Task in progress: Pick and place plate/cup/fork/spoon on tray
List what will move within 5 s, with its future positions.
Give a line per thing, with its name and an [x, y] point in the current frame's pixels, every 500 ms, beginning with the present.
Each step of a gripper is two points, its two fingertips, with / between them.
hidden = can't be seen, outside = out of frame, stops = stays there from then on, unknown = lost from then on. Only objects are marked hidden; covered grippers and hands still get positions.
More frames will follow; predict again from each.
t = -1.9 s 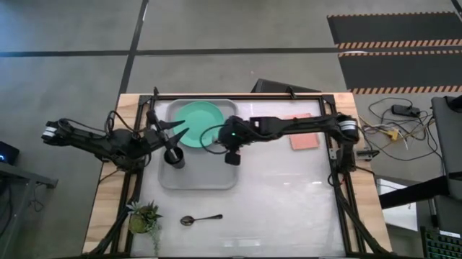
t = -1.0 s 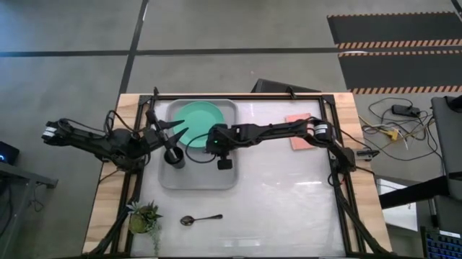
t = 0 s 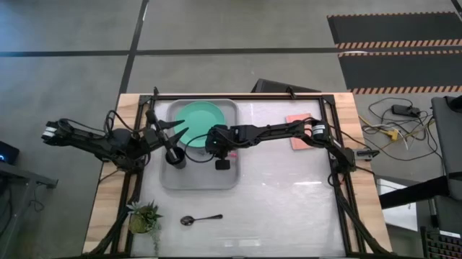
robot's right gripper: [208, 149]/[208, 147] [212, 153]/[212, 150] [221, 161]/[221, 161] [222, 157]/[222, 157] [222, 154]/[222, 154] [218, 160]/[218, 160] [213, 180]/[213, 180] [207, 202]/[207, 202] [203, 213]/[203, 213] [203, 219]/[203, 214] [199, 224]/[198, 215]

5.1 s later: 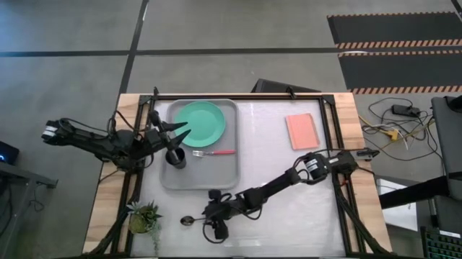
black spoon: [200, 219] [200, 219] [200, 218] [205, 200] [212, 173] [213, 169] stops
robot's left gripper: [187, 124]/[190, 129] [187, 124]/[190, 129] [187, 124]/[190, 129] [187, 124]/[190, 129] [187, 124]/[190, 129] [187, 124]/[190, 129] [187, 124]/[190, 129] [187, 124]/[190, 129] [187, 124]/[190, 129] [189, 125]/[192, 131] [193, 163]/[192, 167]
robot's right gripper: [198, 225]/[197, 216] [196, 222]/[196, 218] [196, 222]/[196, 222] [203, 199]/[203, 199] [209, 170]/[209, 170] [208, 165]/[208, 165] [209, 166]/[209, 166] [210, 166]/[210, 163] [224, 171]/[224, 168] [251, 168]/[251, 167] [281, 156]/[281, 155]

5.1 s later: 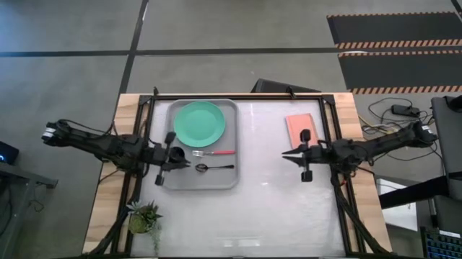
robot's left gripper: [191, 164]/[190, 166] [177, 162]/[177, 162] [169, 159]/[169, 159] [177, 155]/[177, 155] [184, 150]/[184, 150] [182, 149]/[182, 149] [180, 151]/[180, 151] stops
robot's right gripper: [286, 154]/[285, 152] [294, 148]/[294, 148] [298, 148]/[298, 148] [301, 147]/[301, 147] [299, 149]/[299, 149] [297, 150]/[297, 150] [294, 153]/[294, 153] stops

